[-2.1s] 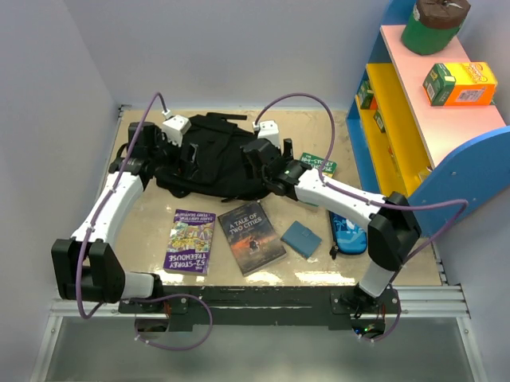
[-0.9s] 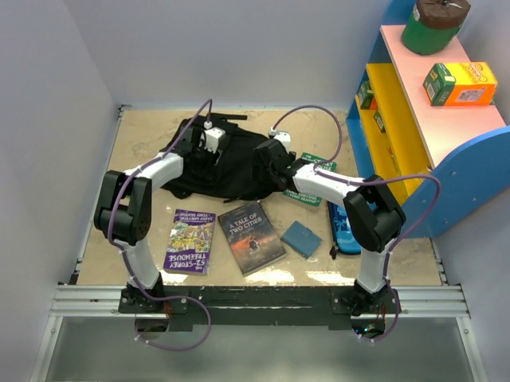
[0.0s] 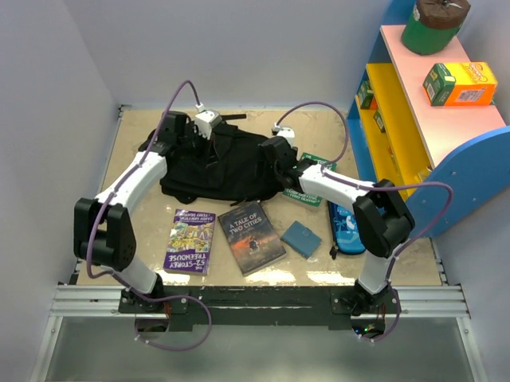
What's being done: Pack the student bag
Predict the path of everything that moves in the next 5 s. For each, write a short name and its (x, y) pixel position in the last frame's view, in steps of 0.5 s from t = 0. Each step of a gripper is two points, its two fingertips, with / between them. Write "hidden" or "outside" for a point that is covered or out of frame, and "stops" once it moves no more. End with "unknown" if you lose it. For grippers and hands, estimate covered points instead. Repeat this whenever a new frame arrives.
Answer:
black backpack: (221, 162) (221, 162) (221, 162) (221, 164) (223, 167) (226, 170) (226, 171) (226, 171) (226, 172) stops
robot's left gripper: (218, 158)/(218, 158) (186, 129)/(204, 135) (177, 158)/(194, 161) (175, 151)/(191, 155) (205, 135)/(218, 146) (208, 141)/(216, 152) (212, 149)/(218, 163) (215, 148)/(221, 160) (219, 154)/(219, 154) (212, 170)/(212, 170) (211, 177)/(211, 177)
robot's right gripper: (260, 168)/(280, 169) (239, 158)/(259, 157) (212, 163)/(230, 161) (232, 182)/(233, 181) (235, 189)/(235, 189) (246, 195)/(246, 195) (247, 196)/(247, 196) (248, 198)/(248, 198) (248, 200)/(248, 200) (244, 182)/(247, 182) (227, 164)/(237, 163)

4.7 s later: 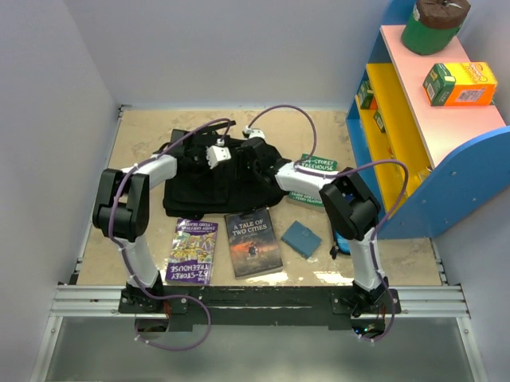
robot's left gripper: (212, 172)/(212, 173) (211, 182)/(211, 182) (207, 197)/(207, 197) (192, 179)/(195, 184) (175, 169)/(181, 174) (174, 175)/(181, 180) (179, 183)/(182, 186) (179, 182)/(182, 185) (193, 159)/(201, 165) (207, 161)/(221, 169) (212, 164)/(226, 171)
robot's right gripper: (235, 172)/(245, 171) (225, 161)/(236, 161) (228, 155)/(246, 156) (221, 168)/(243, 167) (216, 170)/(238, 167) (210, 172)/(232, 168) (219, 177)/(233, 175) (231, 179)/(233, 179) (237, 177)/(237, 177) (234, 177)/(234, 177) (233, 178)/(233, 178)

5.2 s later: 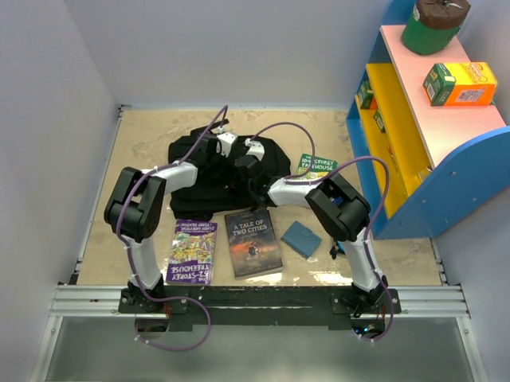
robot's left gripper: (216, 168)/(220, 170) (214, 171)/(214, 171) (208, 155)/(215, 157) (202, 169)/(221, 175) (206, 167)/(224, 174) (211, 167)/(229, 174) (218, 168)/(221, 170) (216, 170)/(217, 170) (213, 167)/(213, 167) (213, 167)/(214, 167) (214, 160)/(214, 160)
robot's right gripper: (234, 178)/(234, 178) (235, 179)/(235, 179) (234, 178)/(234, 178) (233, 179)/(233, 179) (233, 180)/(233, 180) (232, 181)/(232, 181) (232, 181)/(232, 181) (232, 182)/(232, 182) (222, 180)/(233, 182) (232, 170)/(246, 172) (266, 190)/(285, 193)

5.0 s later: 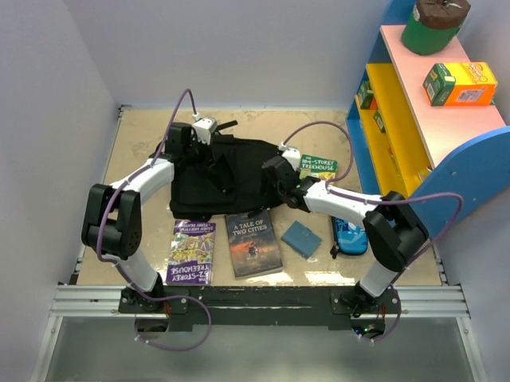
teal wallet: (301, 239) (301, 239) (301, 241) (302, 245) (302, 250) (302, 253) (302, 253) (303, 251) (307, 248) (314, 243) (316, 243)
robot's right gripper: (263, 187)/(281, 190) (292, 216)/(310, 220) (295, 224)/(307, 226) (288, 226)/(304, 228) (296, 230)/(296, 230) (291, 226)/(315, 229) (295, 251)/(304, 251) (298, 272)/(303, 272) (283, 244)/(288, 244) (284, 218)/(306, 223) (298, 238)/(322, 246)

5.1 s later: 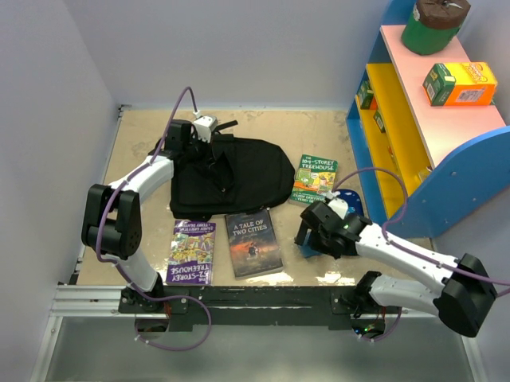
teal wallet: (316, 243) (314, 243) (314, 240) (312, 232) (310, 229) (298, 212) (256, 175) (232, 172) (230, 172) (231, 172) (234, 176)
robot's right gripper: (299, 241)/(324, 250) (300, 244)/(324, 255) (302, 236)/(325, 250) (307, 221)/(330, 235) (307, 220)/(326, 231) (295, 204)/(309, 210) (248, 164)/(261, 166) (224, 164)/(239, 166) (223, 163)/(241, 164) (228, 166)/(239, 167) (226, 173)/(237, 172)

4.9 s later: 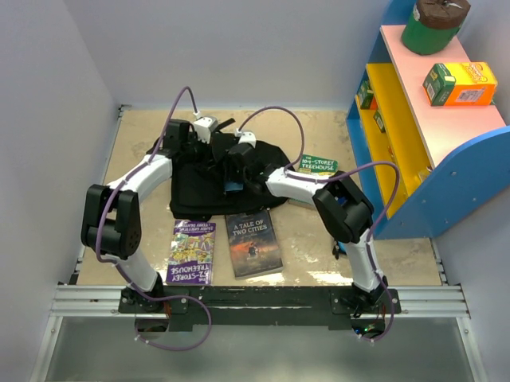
teal wallet: (234, 176) (228, 175) (231, 174) (233, 174) (230, 173) (221, 172) (219, 173) hidden hidden hidden hidden
robot's left gripper: (215, 162)/(215, 162) (213, 162)/(213, 162) (215, 162)/(215, 162) (215, 162)/(215, 162) (215, 162)/(215, 162) (215, 163)/(215, 163) (215, 163)/(215, 163) (215, 163)/(215, 163) (214, 166)/(218, 168) (221, 188)/(224, 193) (215, 193)/(220, 203)
robot's right gripper: (226, 172)/(237, 171) (214, 171)/(225, 168) (228, 160)/(244, 158) (240, 176)/(253, 174) (239, 173)/(242, 173) (220, 168)/(220, 168) (230, 175)/(233, 175) (223, 177)/(223, 177) (220, 174)/(229, 173) (242, 179)/(252, 178) (242, 181)/(253, 181)

